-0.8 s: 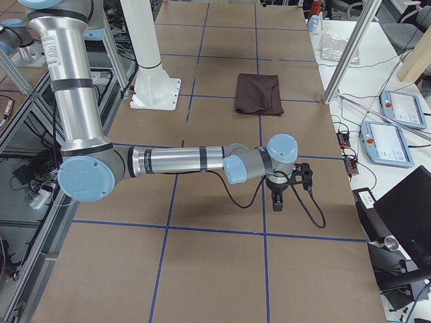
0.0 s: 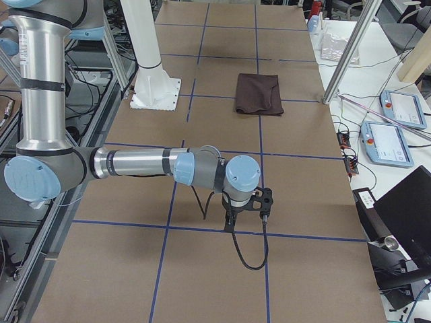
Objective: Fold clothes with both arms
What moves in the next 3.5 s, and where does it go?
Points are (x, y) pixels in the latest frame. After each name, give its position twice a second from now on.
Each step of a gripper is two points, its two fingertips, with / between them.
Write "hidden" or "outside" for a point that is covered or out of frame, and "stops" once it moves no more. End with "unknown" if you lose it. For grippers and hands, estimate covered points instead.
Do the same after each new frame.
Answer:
robot's left gripper: outside outside outside outside stops

